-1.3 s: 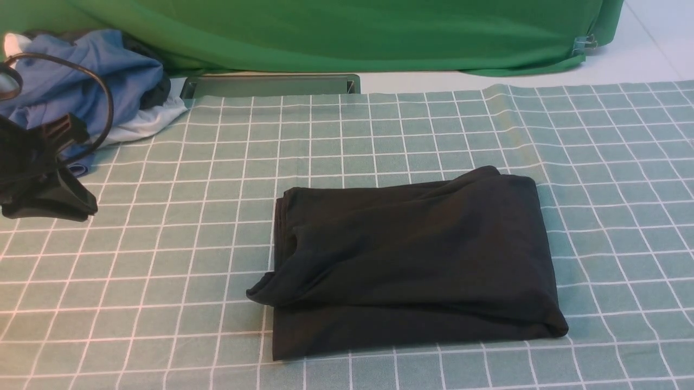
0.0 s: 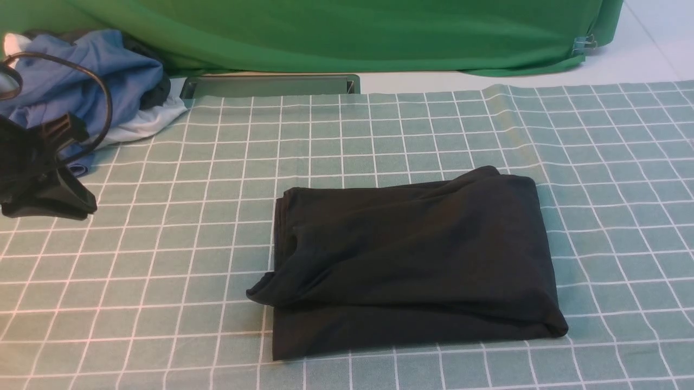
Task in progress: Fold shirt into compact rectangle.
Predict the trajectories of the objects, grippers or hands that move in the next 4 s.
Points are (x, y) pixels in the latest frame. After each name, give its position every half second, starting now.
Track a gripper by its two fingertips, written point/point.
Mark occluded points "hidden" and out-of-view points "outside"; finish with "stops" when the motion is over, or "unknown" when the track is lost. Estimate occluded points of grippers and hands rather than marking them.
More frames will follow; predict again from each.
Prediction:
robot's left gripper: (85, 208)/(88, 206) (78, 218)/(81, 216) (54, 223)/(57, 221) (56, 270)/(60, 269) outside outside (29, 325)/(32, 324) (39, 341)/(43, 341) (38, 341)/(42, 341)

